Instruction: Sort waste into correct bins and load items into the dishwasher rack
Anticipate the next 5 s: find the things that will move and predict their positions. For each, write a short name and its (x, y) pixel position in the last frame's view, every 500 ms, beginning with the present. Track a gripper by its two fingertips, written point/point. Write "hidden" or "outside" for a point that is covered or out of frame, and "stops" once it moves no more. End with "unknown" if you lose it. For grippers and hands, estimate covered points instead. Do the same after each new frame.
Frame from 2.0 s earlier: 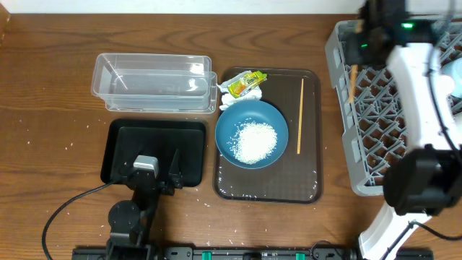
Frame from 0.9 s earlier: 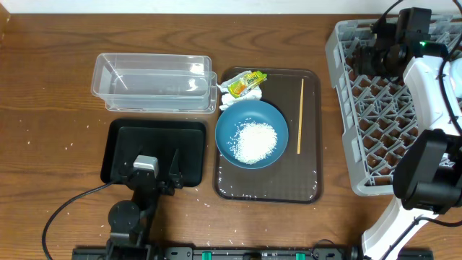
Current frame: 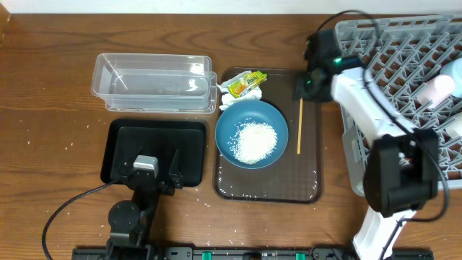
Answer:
wooden chopstick: (300, 116) (300, 116) (324, 98) (348, 80) (362, 69) hidden hidden hidden hidden hidden hidden
left gripper: (141, 147)/(178, 149) (141, 147)/(178, 149) (141, 147)/(178, 149) (141, 147)/(178, 149) (141, 147)/(178, 149) (141, 147)/(178, 149) (141, 147)/(178, 149) (141, 147)/(178, 149) (158, 144)/(191, 157) (167, 133)/(197, 154) (186, 106)/(206, 122)
right gripper: (295, 95)/(307, 96) (295, 108)/(305, 109) (320, 89)/(328, 89) (345, 69)/(351, 70) (352, 60)/(359, 61) (328, 64)/(337, 67) (312, 67)/(321, 70) (357, 60)/(368, 65) (366, 59)/(378, 64) stops

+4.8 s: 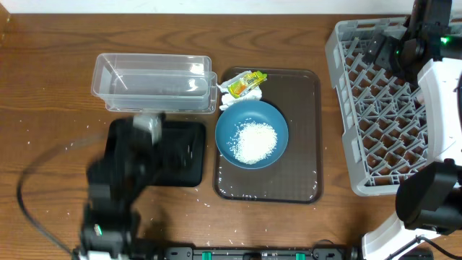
blue plate: (252, 134) (252, 134) (252, 134) (252, 134) (251, 134) (250, 134) (250, 134) (250, 134) (249, 134) (242, 132) (226, 129)
pile of white rice: (254, 142) (254, 142) (254, 142) (254, 142) (254, 142) (252, 142) (252, 142) (252, 142) (251, 142) (240, 139) (215, 138)
left gripper: (163, 119)/(191, 141) (221, 85)/(229, 94) (269, 116)/(269, 132) (283, 131)/(290, 144) (279, 133)/(289, 143) (279, 134)/(289, 143) (279, 136)/(290, 143) (280, 136)/(288, 142) (279, 136)/(286, 141) (274, 134)/(281, 138) (256, 126)/(263, 130)

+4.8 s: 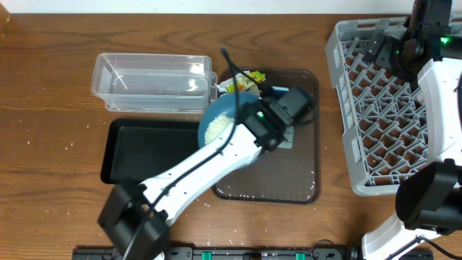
blue plate: (235, 129) (211, 130) (195, 130) (190, 130) (189, 132) (171, 128) (170, 132) (199, 124) (227, 116) (271, 121) (265, 127)
pile of white rice: (225, 136) (200, 140) (184, 143) (180, 142) (177, 150) (172, 149) stops
left gripper: (268, 131)/(274, 136) (238, 119)/(245, 122) (215, 109)/(222, 112) (202, 105)/(208, 107) (193, 107)/(198, 109) (164, 100)/(167, 103) (159, 108)/(162, 111) (196, 108)/(198, 111) (232, 109)/(235, 112) (282, 148)/(286, 152) (284, 153)/(289, 156)

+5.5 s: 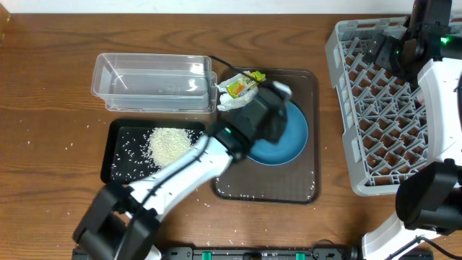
blue plate: (271, 131) (271, 131) (272, 132) (277, 139) (283, 146) (285, 149) stops
yellow-green snack wrapper: (245, 84) (245, 84) (245, 84) (245, 84) (245, 84) (245, 84) (245, 84) hidden hidden (248, 82) (252, 74)
left gripper: (263, 121)/(279, 131) (228, 86)/(245, 90) (235, 100)/(251, 107) (236, 109)/(251, 117) (245, 115)/(259, 124) (241, 104)/(258, 113) (234, 96)/(252, 108) (234, 95)/(251, 110) (235, 92)/(251, 106) (241, 87)/(247, 92) (244, 80)/(249, 85)

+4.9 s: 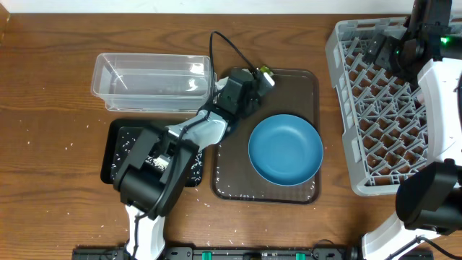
yellow-green snack wrapper: (253, 79) (250, 53) (175, 78) (178, 87) stops
crumpled white napkin: (238, 90) (238, 90) (238, 90) (238, 90) (238, 90) (238, 90) (238, 90) hidden hidden hidden (172, 82)
left gripper: (245, 84)/(250, 89) (240, 64)/(245, 68) (173, 71)/(185, 77) (157, 78)/(178, 69) (228, 84)/(248, 95) (230, 87)/(250, 101) (232, 90)/(252, 107) (238, 92)/(250, 103) (238, 88)/(243, 93) (208, 71)/(214, 72) (167, 76)/(177, 70)

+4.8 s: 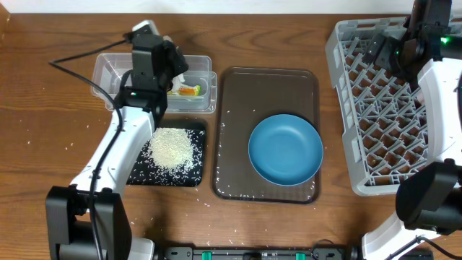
crumpled white napkin: (173, 78) (169, 87) stops
left gripper: (175, 73)/(180, 71) (156, 81)/(172, 69) (142, 101)/(161, 89) (125, 141)/(145, 125) (129, 192)/(148, 177) (134, 204)/(154, 191) (135, 180)/(159, 170) (132, 155)/(166, 151) (128, 148)/(165, 146) (126, 146)/(163, 144) (123, 145)/(161, 143)

